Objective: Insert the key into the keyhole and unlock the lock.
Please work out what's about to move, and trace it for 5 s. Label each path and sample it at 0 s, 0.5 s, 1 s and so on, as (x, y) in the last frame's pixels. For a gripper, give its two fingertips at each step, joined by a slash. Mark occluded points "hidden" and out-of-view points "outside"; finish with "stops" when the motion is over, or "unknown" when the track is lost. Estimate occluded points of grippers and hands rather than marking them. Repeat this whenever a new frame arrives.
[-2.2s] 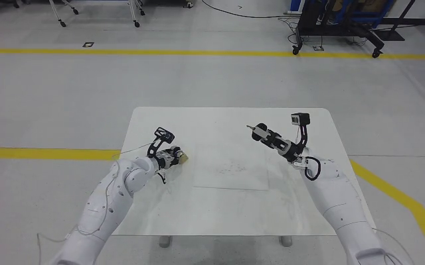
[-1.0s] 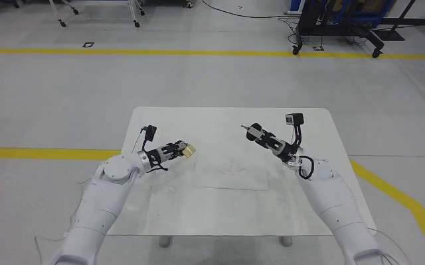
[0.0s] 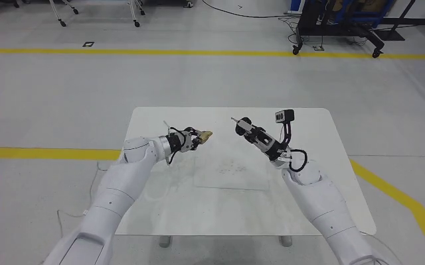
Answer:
brass padlock: (202, 136) (209, 132) (212, 132) (214, 133) (216, 134) (217, 136) (216, 137) (216, 139) (216, 140) (211, 136) (209, 130)
small metal key: (236, 121) (241, 118) (238, 125) (232, 134) (229, 139) (230, 140) (227, 142) (224, 144) (222, 144) (219, 138) (217, 127)
robot's left gripper: (207, 133)/(207, 132) (216, 126)/(216, 125) (217, 129)/(217, 128) (217, 130)/(217, 129) (218, 130)/(218, 130) (220, 132)/(220, 132) (219, 132)/(219, 132) (218, 134)/(218, 133) (220, 136)/(220, 136) (214, 131)/(214, 131) (212, 125)/(212, 125)
robot's right gripper: (237, 122)/(237, 122) (246, 116)/(246, 116) (230, 135)/(230, 135) (233, 138)/(233, 138) (229, 139)/(229, 139) (229, 140)/(229, 140) (225, 143)/(225, 143) (222, 146)/(222, 146) (221, 143)/(221, 143) (220, 132)/(225, 151) (242, 119)/(230, 139)

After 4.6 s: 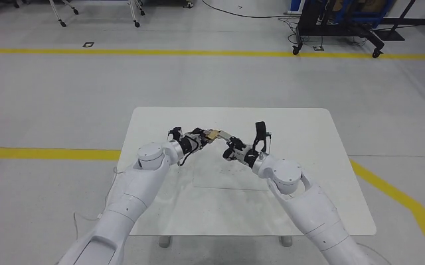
brass padlock: (210, 135) (209, 129) (212, 129) (212, 129) (209, 123) (207, 122) (209, 123) stops
small metal key: (218, 136) (216, 125) (220, 125) (220, 126) (215, 124) (214, 126) (216, 128) (217, 130) stops
robot's left gripper: (213, 130)/(213, 130) (213, 125)/(213, 125) (217, 125)/(217, 125) (217, 125)/(217, 125) (212, 118)/(212, 118) (208, 116)/(208, 116) (210, 117)/(210, 117) (211, 119)/(211, 118) (214, 118)/(214, 118) (215, 119)/(215, 119) (212, 117)/(212, 117)
robot's right gripper: (220, 131)/(226, 153) (241, 120)/(228, 137) (222, 124)/(222, 125) (220, 125)/(220, 125) (222, 121)/(220, 127) (230, 117)/(219, 147) (222, 125)/(217, 139) (219, 127)/(217, 133) (218, 129)/(218, 129) stops

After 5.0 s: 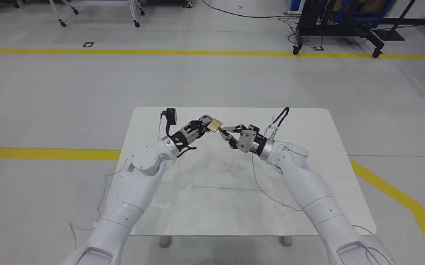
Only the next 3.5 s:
brass padlock: (212, 124) (209, 125) (206, 125) (217, 149) (224, 158) (229, 162) stops
small metal key: (220, 129) (215, 132) (211, 135) (219, 159) (225, 167) (229, 171) stops
robot's left gripper: (212, 117)/(212, 117) (206, 115)/(206, 115) (207, 116)/(207, 116) (218, 140)/(218, 140) (228, 159)/(229, 159) (219, 157)/(239, 156) (200, 130)/(218, 122) (171, 119)/(189, 110)
robot's right gripper: (219, 129)/(219, 129) (227, 116)/(218, 135) (246, 105)/(229, 131) (277, 100)/(259, 119) (320, 103)/(298, 115) (320, 103)/(298, 115) (320, 103)/(298, 115) (331, 100)/(310, 111)

